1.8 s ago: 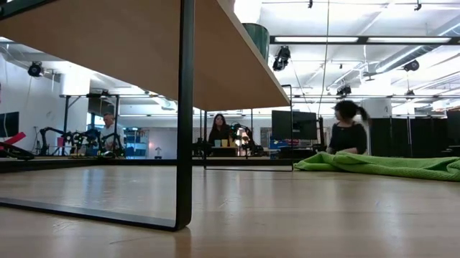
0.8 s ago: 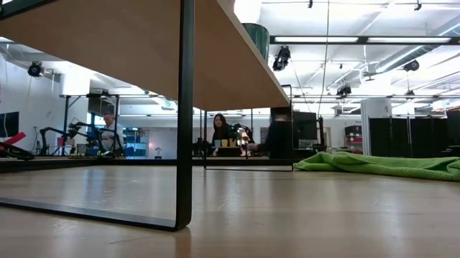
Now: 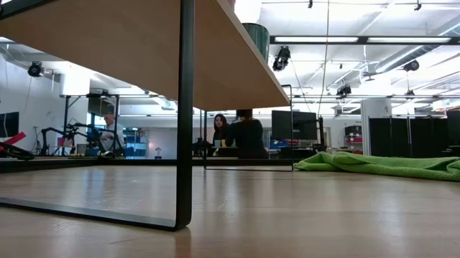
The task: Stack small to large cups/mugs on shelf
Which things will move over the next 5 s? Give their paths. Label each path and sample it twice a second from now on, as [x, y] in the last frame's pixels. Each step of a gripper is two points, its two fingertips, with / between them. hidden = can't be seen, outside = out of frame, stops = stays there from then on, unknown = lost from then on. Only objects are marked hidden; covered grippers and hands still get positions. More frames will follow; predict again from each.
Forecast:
pink mug: [216, 1] [221, 0] [216, 1] [216, 1] [216, 1] [220, 1] [230, 1] [237, 0] stops

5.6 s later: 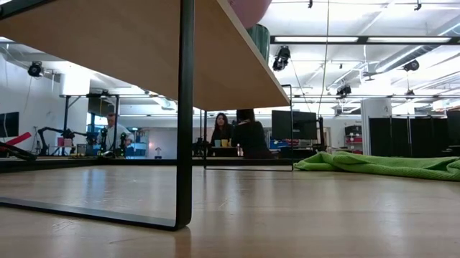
pink mug: [243, 2] [244, 2] [246, 2] [247, 2] [247, 2] [243, 0] [242, 0] [243, 0] [242, 0] [236, 0] [230, 0]

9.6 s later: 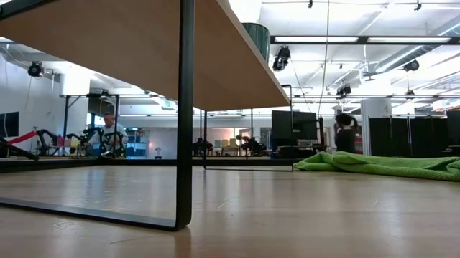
robot's left gripper: outside outside [180, 17]/[180, 17] [194, 13]/[194, 13] outside outside outside outside outside outside outside

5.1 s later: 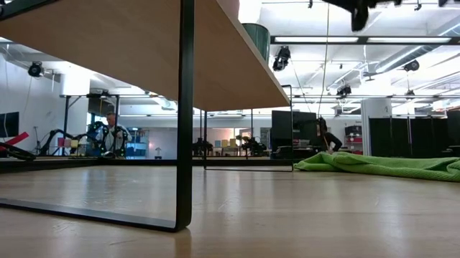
robot's left gripper: outside outside outside [101, 4]/[101, 4] [100, 24]/[100, 24] [101, 31]/[101, 31] stops
robot's right gripper: outside [344, 25]/[344, 25] [359, 38]/[359, 38] [357, 46]/[357, 46] [357, 59]/[357, 59] [356, 73]/[356, 73] stops

